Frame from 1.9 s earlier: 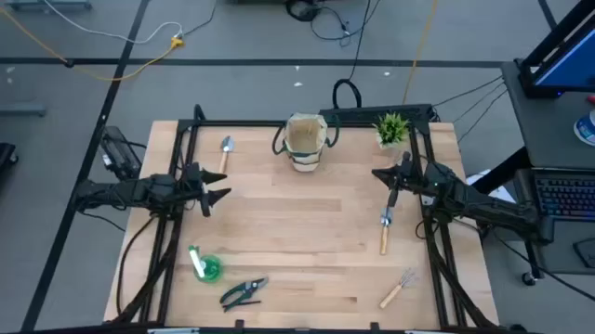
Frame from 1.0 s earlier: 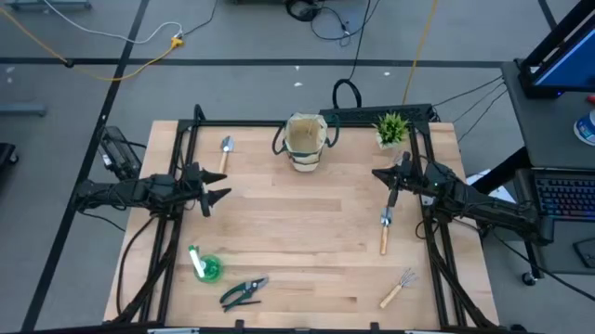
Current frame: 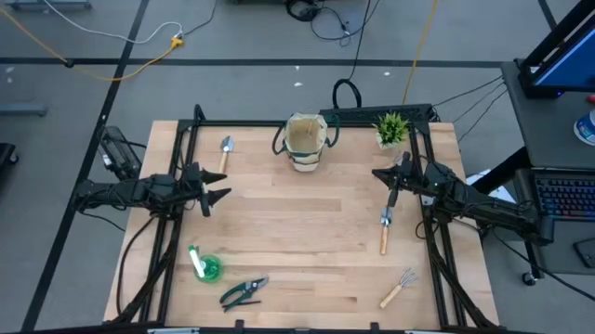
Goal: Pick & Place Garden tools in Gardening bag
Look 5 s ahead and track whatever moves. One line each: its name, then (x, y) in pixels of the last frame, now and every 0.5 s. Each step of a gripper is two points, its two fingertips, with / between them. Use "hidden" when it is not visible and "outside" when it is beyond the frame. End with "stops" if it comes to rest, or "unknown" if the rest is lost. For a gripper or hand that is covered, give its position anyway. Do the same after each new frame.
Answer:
robot's left gripper: (228, 177)/(231, 190) (228, 177)/(231, 190) (228, 177)/(231, 190) (228, 177)/(231, 190) (228, 177)/(231, 190) (228, 177)/(231, 190) (226, 173)/(231, 185) (226, 173)/(231, 184) (226, 168)/(227, 179) (232, 170)/(234, 182) (237, 174)/(242, 184)

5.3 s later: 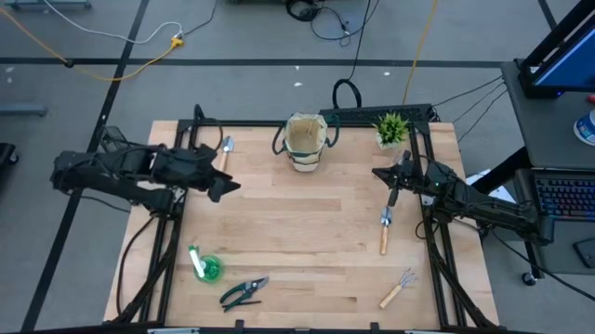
robot's left gripper: (234, 179)/(241, 187) (223, 192)/(235, 198) (210, 215)/(223, 218) (197, 243)/(213, 245) (178, 261)/(195, 262) (177, 268)/(196, 269) (178, 268)/(197, 270) (182, 266)/(199, 270) (183, 268)/(201, 269) (187, 268)/(206, 268) (186, 262)/(204, 261)

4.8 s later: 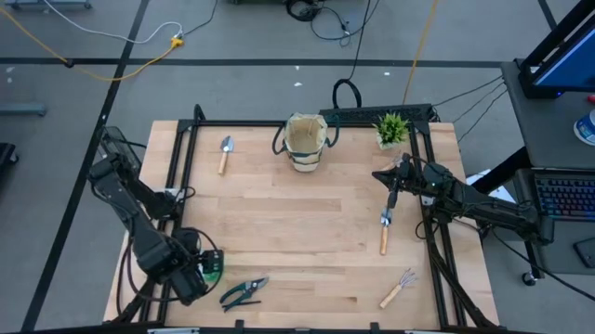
green spray bottle: (206, 266) (206, 266) (206, 266) (207, 266) (213, 264) (246, 267) (289, 281) (305, 297) (285, 318) (301, 296) (317, 251)
robot's left gripper: (188, 262)/(207, 261) (184, 260)/(202, 259) (188, 257)/(194, 257) (191, 255)/(194, 256) (203, 251)/(207, 252) (242, 255)/(244, 258) (283, 263)/(282, 266) (280, 275)/(278, 280) (252, 292)/(246, 297) (270, 271)/(266, 276) (285, 230)/(283, 234)

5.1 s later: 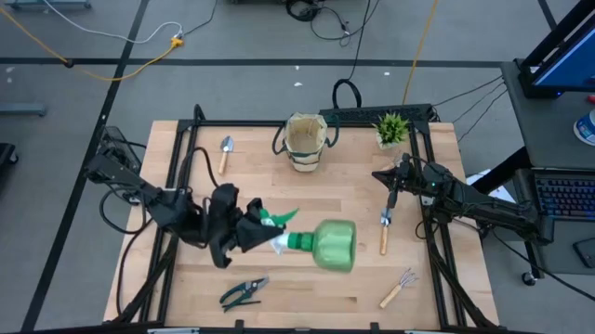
green spray bottle: (320, 241) (320, 246) (321, 251) (321, 255) (318, 249) (311, 229) (304, 202) (296, 161) (289, 124) (292, 107) (291, 98)
robot's left gripper: (284, 225)/(282, 228) (283, 217)/(280, 218) (284, 228)/(282, 231) (291, 243)/(290, 248) (292, 244)/(291, 249) (290, 232)/(290, 236) (289, 211)/(288, 213) (285, 169)/(284, 172) (281, 131)/(281, 134) (283, 115)/(284, 119) (279, 101)/(281, 104)

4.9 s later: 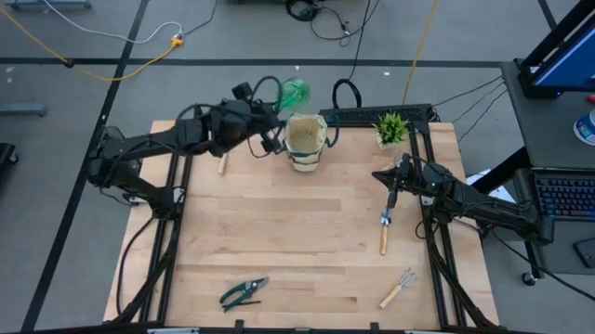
green spray bottle: (290, 98) (296, 96) (308, 103) (306, 116) (305, 128) (304, 136) (303, 140) (302, 143) (302, 146) stops
robot's left gripper: (279, 101)/(281, 105) (286, 98)/(288, 102) (299, 100)/(300, 104) (299, 107)/(300, 111) (299, 124)/(300, 127) (300, 135)/(301, 138) (300, 140)/(301, 143) (300, 145)/(301, 148) (300, 144)/(301, 147) (301, 150)/(302, 153) (302, 151)/(303, 156)

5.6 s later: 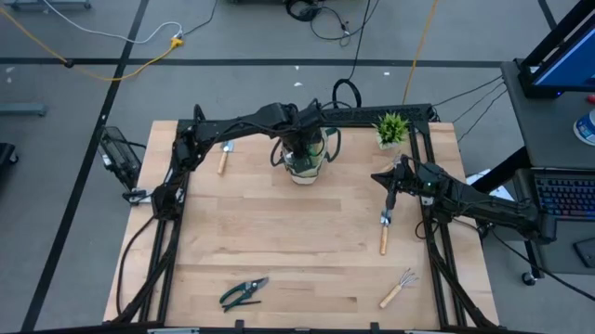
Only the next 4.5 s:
robot's left gripper: (302, 151)/(304, 157) (301, 149)/(303, 155) (300, 146)/(302, 153) (298, 139)/(303, 152) (295, 131)/(300, 145) (279, 125)/(286, 139) (249, 127)/(260, 139) (243, 122)/(256, 131) (234, 115)/(249, 120) (219, 131)/(233, 137)

